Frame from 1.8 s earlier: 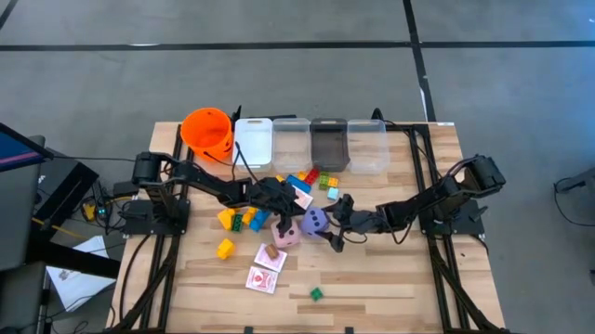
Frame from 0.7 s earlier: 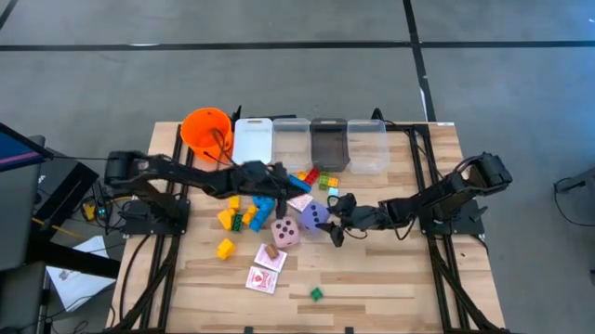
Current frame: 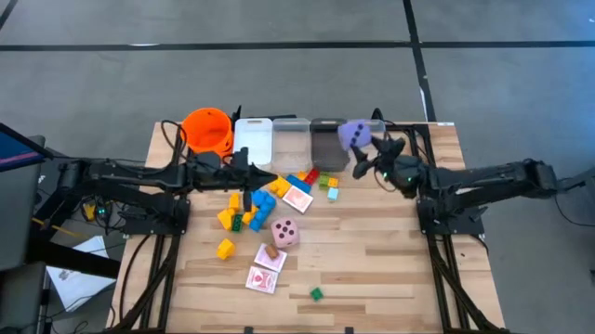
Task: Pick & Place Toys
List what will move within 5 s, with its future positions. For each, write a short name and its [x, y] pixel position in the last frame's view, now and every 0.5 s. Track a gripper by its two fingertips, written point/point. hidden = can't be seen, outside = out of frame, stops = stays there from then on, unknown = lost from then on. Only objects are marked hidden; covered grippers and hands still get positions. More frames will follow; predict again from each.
purple die: [354, 135] [345, 132] [331, 131] [330, 134] [328, 136] [329, 139] stops
pink die: [285, 232] [285, 232] [285, 232] [285, 232] [285, 232] [285, 232] [285, 232] [288, 232] [295, 232] [300, 231] [302, 229]
long blue studded block: [262, 214] [262, 214] [262, 214] [262, 214] [262, 214] [262, 214] [262, 214] [264, 212] [271, 209] stops
robot's left gripper: [278, 176]/[278, 176] [277, 171]/[277, 171] [278, 170]/[278, 170] [278, 170]/[278, 170] [278, 171]/[278, 171] [277, 171]/[277, 171] [271, 205]/[271, 205] [268, 228]/[268, 228] [288, 224]/[288, 224] [290, 221]/[290, 221] [296, 220]/[296, 220]
robot's right gripper: [352, 143]/[366, 135] [341, 139]/[354, 132] [329, 137]/[341, 130] [331, 129]/[344, 121] [329, 130]/[346, 120] [315, 184]/[326, 166] [313, 241]/[320, 218] [303, 240]/[307, 217] [303, 242]/[305, 219] [306, 241]/[310, 219] [305, 234]/[312, 215]

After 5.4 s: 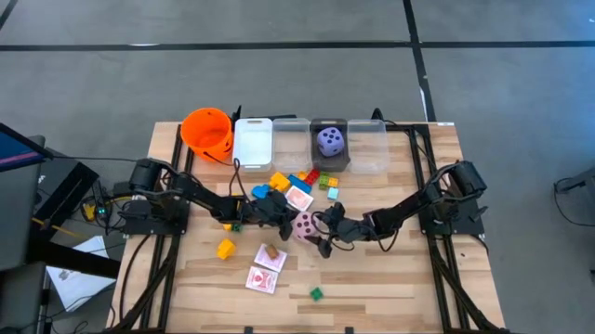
pink die: [305, 227] [309, 199] [313, 172] [325, 161] [337, 149] [336, 149] [334, 148] [331, 150] [333, 153] stops
robot's left gripper: [301, 221]/[301, 221] [293, 214]/[293, 214] [265, 179]/[265, 179] [257, 171]/[257, 171] [256, 167]/[256, 167] [257, 169]/[257, 169] [258, 169]/[258, 169] [258, 169]/[258, 169] [258, 169]/[258, 169] [258, 169]/[258, 169] [266, 177]/[266, 177]
robot's right gripper: [305, 228]/[315, 211] [302, 225]/[310, 211] [312, 178]/[324, 166] [332, 155]/[345, 146] [332, 152]/[346, 146] [333, 148]/[347, 142] [326, 150]/[341, 143] [324, 152]/[340, 142] [323, 154]/[340, 143] [315, 171]/[327, 152] [321, 228]/[322, 203]

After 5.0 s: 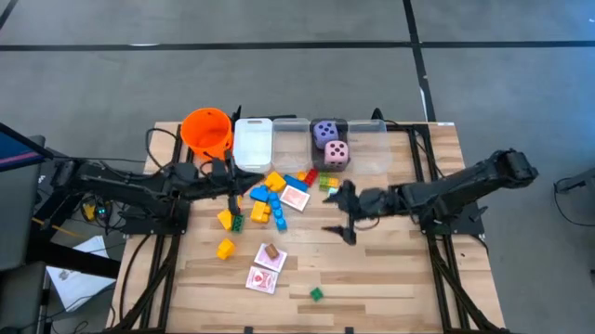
robot's left gripper: [266, 177]/[266, 177] [280, 188]/[280, 188] stops
robot's right gripper: [321, 228]/[322, 203] [312, 218]/[325, 198] [303, 215]/[316, 196] [300, 209]/[312, 191] [298, 212]/[310, 194] [292, 212]/[303, 193] [296, 209]/[308, 192] [296, 206]/[308, 189] [296, 205]/[307, 189] [297, 208]/[304, 196] [296, 224]/[300, 210]

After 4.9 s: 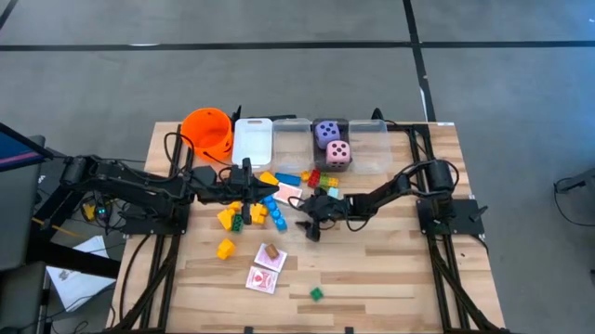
robot's right gripper: [296, 225]/[299, 211] [298, 208]/[303, 194] [300, 203]/[306, 188] [296, 203]/[304, 186] [295, 201]/[302, 184] [293, 203]/[299, 185] [293, 206]/[298, 188] [288, 205]/[294, 187] [292, 202]/[300, 185] [291, 203]/[297, 185] [288, 204]/[294, 186]

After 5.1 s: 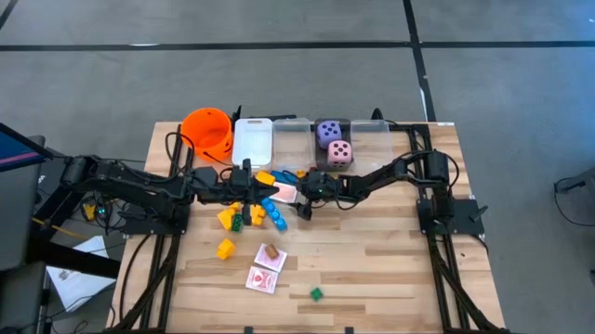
red card deck: [284, 192] [281, 194] [294, 186] [306, 178] [340, 154] [366, 138] [375, 155] [377, 161] stops
blue rectangular block: [284, 177] [272, 179] stops
robot's left gripper: [280, 190]/[280, 190] [280, 190]/[280, 190] [280, 191]/[280, 191] [280, 190]/[280, 190] [278, 186]/[278, 186] [273, 183]/[273, 183] [274, 184]/[274, 184] [273, 180]/[273, 180] stops
robot's right gripper: [287, 203]/[293, 185] [279, 208]/[285, 190] [281, 208]/[287, 194] [294, 198]/[303, 182] [341, 158]/[356, 148] [361, 135]/[378, 129] [361, 142]/[379, 133] [354, 188]/[375, 172] [338, 219]/[354, 204] [320, 211]/[338, 200] [318, 202]/[334, 196]

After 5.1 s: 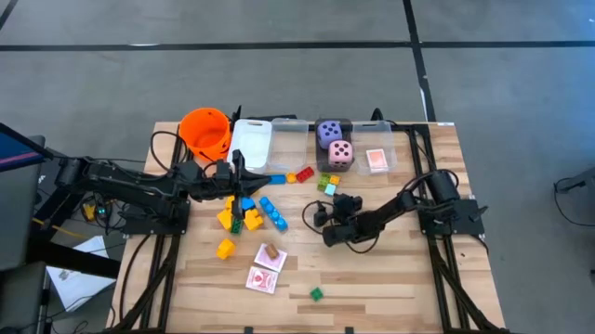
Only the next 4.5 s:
robot's right gripper: [321, 202]/[337, 196] [330, 202]/[345, 198] [328, 204]/[344, 199] [333, 204]/[349, 202] [322, 220]/[336, 211] [315, 243]/[321, 226] [336, 264]/[339, 245] [338, 291]/[333, 271] [335, 295]/[329, 275] [322, 304]/[315, 284]

